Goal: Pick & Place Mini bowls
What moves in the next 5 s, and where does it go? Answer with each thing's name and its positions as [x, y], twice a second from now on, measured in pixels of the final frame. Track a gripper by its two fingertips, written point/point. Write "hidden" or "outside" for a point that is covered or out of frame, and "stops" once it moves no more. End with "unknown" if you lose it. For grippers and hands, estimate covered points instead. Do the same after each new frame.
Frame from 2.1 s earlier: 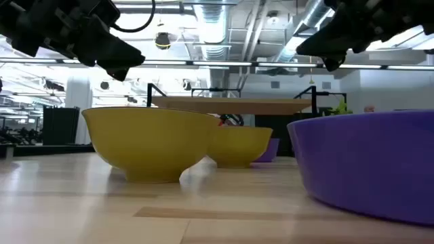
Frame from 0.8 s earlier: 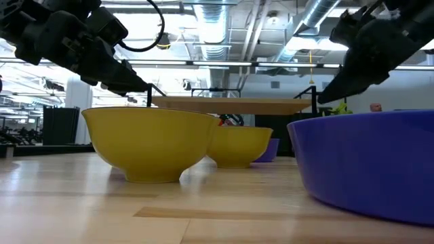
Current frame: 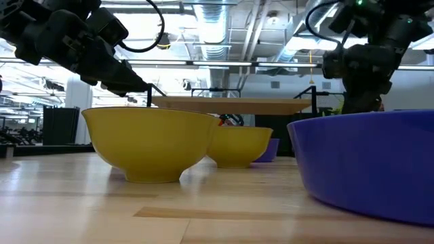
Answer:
robot's right gripper: [342, 127]/[343, 130] [345, 125]/[345, 129] [350, 150]/[350, 151] [349, 149]/[349, 151] [349, 150]/[349, 150] [344, 147]/[343, 149] [328, 132]/[328, 135] [337, 137]/[336, 139] [339, 138]/[338, 140] [339, 139]/[339, 139] [342, 141]/[342, 141]

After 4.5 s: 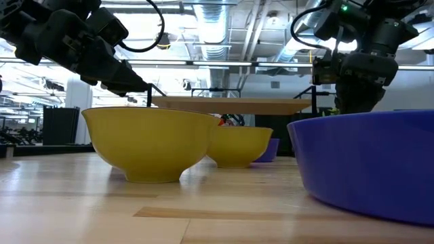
yellow mini bowl: hidden hidden hidden hidden [323, 131] [315, 110] [293, 69] [270, 47] [271, 69] [271, 89] [273, 89]
robot's right gripper: [339, 139]/[339, 139] [342, 141]/[342, 141] [344, 142]/[344, 143] [345, 141]/[345, 141] [327, 129]/[327, 129] [311, 98]/[311, 98] [288, 57]/[288, 57] [277, 46]/[277, 46] [280, 74]/[280, 74] [283, 86]/[283, 86] [286, 88]/[286, 88]

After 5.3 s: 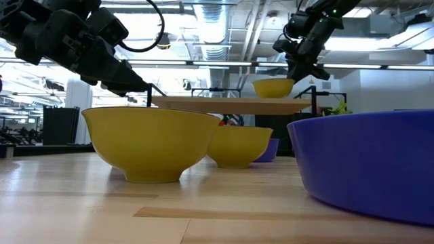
robot's left gripper: [149, 88]/[141, 81] [149, 88]/[141, 81] [149, 88]/[141, 81] [149, 88]/[141, 81] [149, 88]/[141, 82] [154, 101]/[146, 98] [158, 129]/[148, 130] [156, 135]/[146, 138] [158, 131]/[150, 133] [143, 131]/[126, 135] [133, 123]/[111, 133]
robot's right gripper: [286, 88]/[286, 88] [285, 87]/[286, 88] [285, 88]/[287, 89] [285, 88]/[290, 91] [285, 65]/[290, 68] [285, 31]/[288, 36] [295, 9]/[294, 19] [300, 5]/[298, 15] [287, 38]/[290, 44] [288, 51]/[289, 57] [289, 49]/[290, 56]

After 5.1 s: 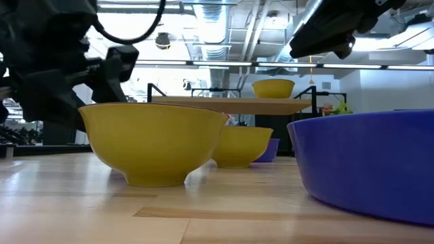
yellow mini bowl: [153, 144] [153, 144] [153, 144] [154, 144] [155, 144] [156, 144] [159, 144] [164, 139] [171, 130] [170, 129] [170, 121]
robot's left gripper: [132, 119]/[110, 131] [102, 106]/[72, 119] [98, 51]/[69, 51] [101, 100]/[66, 98] [99, 109]/[60, 115] [104, 115]/[67, 124] [127, 117]/[93, 128] [126, 117]/[92, 127] [113, 119]/[111, 120] [106, 116]/[105, 116] [114, 109]/[114, 109]
robot's right gripper: [292, 49]/[291, 56] [296, 48]/[295, 56] [298, 48]/[296, 56] [304, 59]/[302, 66] [305, 61]/[303, 67] [305, 61]/[303, 67] [305, 60]/[303, 67] [305, 60]/[303, 67] [304, 59]/[302, 66] [303, 58]/[301, 65] [277, 37]/[278, 48]

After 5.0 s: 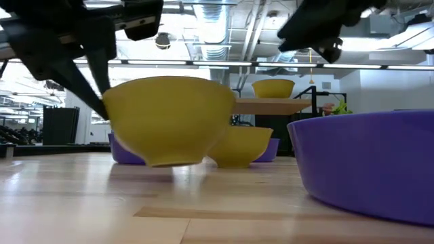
yellow mini bowl: [170, 121] [197, 105] [224, 90] [246, 78] [247, 75] [247, 75] [247, 75] [247, 75] [248, 69] [250, 58] [253, 51]
robot's left gripper: [114, 109]/[114, 109] [151, 77]/[151, 77] [198, 61]/[198, 61] [213, 74]/[213, 75] [215, 72]/[215, 72] [215, 72]/[215, 72] [215, 72]/[215, 73] [215, 72]/[215, 73] [215, 72]/[215, 73] [217, 60]/[217, 61] [224, 49]/[223, 50]
robot's right gripper: [277, 37]/[278, 48] [264, 15]/[266, 26] [270, 35]/[271, 44] [247, 27]/[249, 34] [264, 51]/[265, 57] [264, 71]/[265, 74] [265, 71]/[266, 74] [257, 47]/[258, 53] [267, 45]/[269, 57] [269, 46]/[272, 57] [271, 44]/[273, 55]

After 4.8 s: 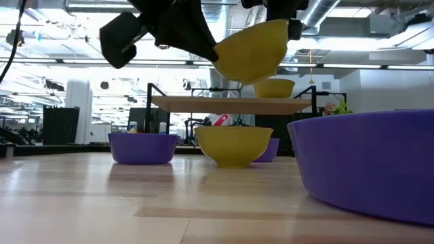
yellow mini bowl: [251, 52] [255, 50] [259, 48] [263, 44] [267, 37] [272, 28] [278, 20] [275, 41] [267, 73] [271, 76] [273, 78]
robot's left gripper: [220, 54]/[219, 54] [226, 46]/[226, 47] [236, 33]/[235, 34] [240, 27]/[239, 29] [240, 20]/[233, 29] outside/[204, 0] [173, 39]/[170, 34] [167, 40]/[161, 35] stops
robot's right gripper: [270, 44]/[272, 56] [271, 46]/[272, 54] [268, 53]/[268, 54] [269, 55]/[269, 55] [270, 52]/[270, 52] [275, 48]/[275, 48] [287, 30]/[287, 30] [275, 52]/[275, 53] [277, 78]/[277, 78] [285, 81]/[285, 81] [284, 81]/[286, 81]

